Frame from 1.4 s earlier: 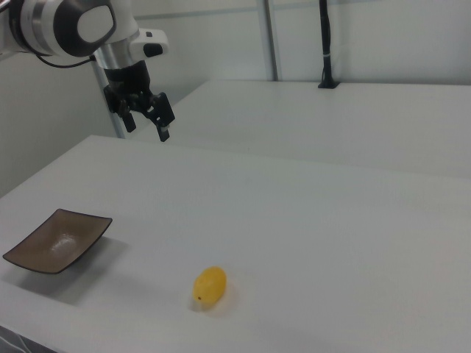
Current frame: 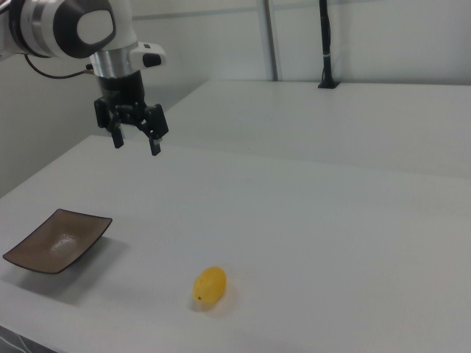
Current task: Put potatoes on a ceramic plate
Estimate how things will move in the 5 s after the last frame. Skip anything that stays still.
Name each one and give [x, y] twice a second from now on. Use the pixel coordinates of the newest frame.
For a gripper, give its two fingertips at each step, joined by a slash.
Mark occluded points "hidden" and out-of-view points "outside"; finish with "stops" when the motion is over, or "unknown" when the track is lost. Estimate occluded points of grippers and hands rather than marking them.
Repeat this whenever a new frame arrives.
yellow potato: [210, 286] [210, 286] [210, 286] [210, 286] [210, 286] [210, 286] [210, 286] [210, 287] [210, 287] [201, 261] [185, 215]
gripper: [157, 153]/[123, 146] [153, 161]/[116, 157] [144, 189]/[106, 184] [164, 223]/[127, 219] [199, 242]/[164, 236] [216, 259]/[182, 252] [227, 273]/[194, 266] [231, 285]/[198, 279] [230, 292]/[202, 288] [227, 290]/[204, 288] [216, 248]/[192, 246]

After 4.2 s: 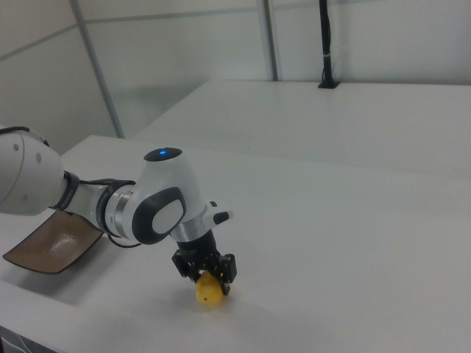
yellow potato: [210, 288] [195, 242] [179, 197] [143, 166] [100, 161] [64, 170] [50, 187] [53, 210] [56, 232] [58, 241] [58, 241]
gripper: [227, 292]/[205, 290] [222, 279]/[199, 277] [211, 221]/[187, 220] [166, 169]/[140, 168] [109, 161]/[87, 159] [73, 165]/[55, 160] [66, 205]/[50, 199] [67, 240]/[51, 235] [70, 246]/[52, 241] [73, 224]/[50, 216] [76, 165]/[57, 158]

